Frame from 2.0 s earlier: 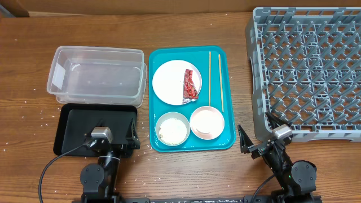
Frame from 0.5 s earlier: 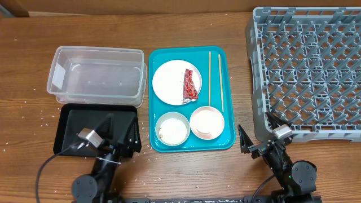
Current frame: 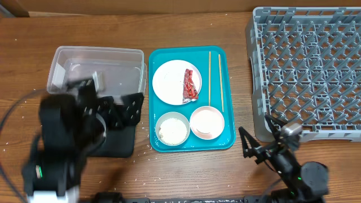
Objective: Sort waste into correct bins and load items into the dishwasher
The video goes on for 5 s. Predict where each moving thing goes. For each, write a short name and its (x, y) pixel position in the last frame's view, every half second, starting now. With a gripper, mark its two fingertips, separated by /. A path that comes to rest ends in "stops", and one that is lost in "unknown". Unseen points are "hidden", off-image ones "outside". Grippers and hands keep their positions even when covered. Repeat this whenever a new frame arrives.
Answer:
white cup: (206, 121) (206, 121) (206, 121) (204, 115) (200, 104) (197, 97) (196, 94) (201, 97) (206, 102) stops
robot's left gripper: (115, 99)/(142, 95) (157, 94)/(184, 94) (189, 113)/(204, 117) (194, 119)/(194, 119) (177, 94)/(177, 94) (181, 95)/(181, 95) (183, 93)/(183, 93) (186, 95)/(186, 95) (193, 100)/(193, 100) stops
robot's right gripper: (240, 127)/(265, 115) (251, 111)/(280, 108) (239, 109)/(266, 111) (239, 109)/(266, 111) (232, 104)/(254, 101) (207, 118)/(217, 97) (203, 112)/(212, 92) (214, 108)/(222, 87) (208, 110)/(210, 93) (208, 112)/(210, 98) (207, 115)/(210, 95)

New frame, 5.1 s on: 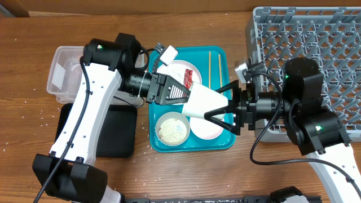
white cup: (205, 102) (206, 100) (272, 89) (295, 98) (293, 103) (292, 105) stops
red wrapper: (190, 86) (190, 86) (190, 86) (190, 86) (190, 86) (190, 86) (190, 86) (190, 86) (164, 83) (133, 80) (128, 81)
crumpled white napkin: (170, 81) (170, 81) (170, 81) (170, 81) hidden hidden hidden hidden hidden (170, 81) (161, 80)
robot's left gripper: (194, 97)/(195, 97) (193, 97)/(194, 98) (171, 92)/(177, 93) (173, 96)/(179, 96) (181, 100)/(193, 102) (176, 110)/(186, 111) (178, 103)/(192, 104) (179, 95)/(189, 94) (181, 95)/(181, 95) (121, 80)/(124, 78) (145, 67)/(165, 64)
robot's right gripper: (206, 116)/(208, 96) (207, 111)/(211, 98) (269, 98)/(287, 103) (291, 98)/(306, 109) (285, 96)/(309, 114) (268, 86)/(291, 100) (260, 91)/(284, 103) stops

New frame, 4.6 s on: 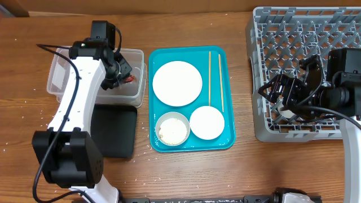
red wrapper: (127, 79) (129, 82) (130, 85) (131, 87) hidden hidden hidden hidden hidden hidden hidden
crumpled white napkin: (170, 81) (159, 80) (147, 79) (135, 78) (127, 82) (125, 79) stops
grey bowl: (173, 129) (173, 129) (173, 129) (173, 129) (173, 129) (172, 130) (171, 132) (170, 133) (153, 123) (131, 118) (113, 122)
white rice: (173, 131) (173, 131) (173, 131) (173, 131) (173, 131) (173, 131) hidden hidden hidden (127, 126) (106, 139)
robot's left gripper: (118, 81)/(125, 76) (154, 67)/(174, 66) (169, 85)/(169, 85) (126, 68)/(126, 68) (126, 86)/(143, 81) (178, 128)/(194, 132) (182, 140)/(188, 142) (182, 141)/(185, 142) (180, 132)/(180, 133) (137, 109)/(137, 108) (112, 112)/(112, 112)

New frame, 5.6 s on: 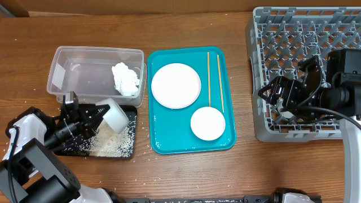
grey bowl: (113, 115) (115, 115) (131, 121) (153, 127) (168, 128) stops
robot's left gripper: (109, 106)/(109, 106) (112, 107)/(112, 107) (126, 113)/(126, 113) (175, 124)/(176, 124) (166, 128)/(184, 128) (132, 99)/(155, 94) (100, 110)/(136, 104) (101, 111)/(137, 105) (83, 97)/(121, 94) (106, 115)/(139, 122) (118, 118)/(147, 125)
robot's right gripper: (259, 94)/(283, 105) (259, 95)/(283, 106) (259, 94)/(283, 105) (259, 93)/(284, 104) (260, 92)/(285, 103) (243, 90)/(267, 94) (238, 90)/(266, 93) stops

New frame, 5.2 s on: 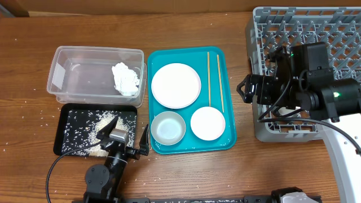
wooden chopstick: (221, 83) (221, 83) (221, 83) (221, 83) (221, 83) (221, 83) (221, 83) (221, 83) (221, 83) (226, 70) (259, 52)
robot's right gripper: (238, 89)/(266, 92) (237, 83)/(264, 85) (202, 84)/(228, 83) (207, 86)/(218, 87) (213, 92)/(213, 92) (250, 60)/(251, 60) (260, 78)/(275, 76) (217, 77)/(229, 75) (217, 89)/(226, 88) (222, 91)/(222, 91) (268, 65)/(268, 65)

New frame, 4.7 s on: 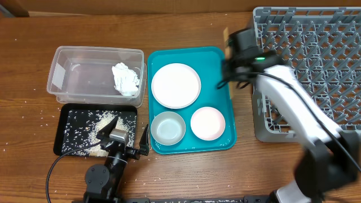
small pink plate: (208, 123) (208, 123) (208, 123) (208, 123) (210, 123) (212, 124) (215, 125) (234, 95) (257, 71) (272, 66) (282, 63)
robot's right gripper: (231, 71)/(231, 71) (269, 76)/(269, 76) (237, 79)/(263, 76) (224, 107)/(239, 106) (212, 124)/(224, 122) (219, 125)/(230, 123) (230, 125)/(235, 125) (241, 103)/(241, 103) (313, 59)/(313, 59) (310, 69)/(310, 69) (298, 68)/(298, 68)

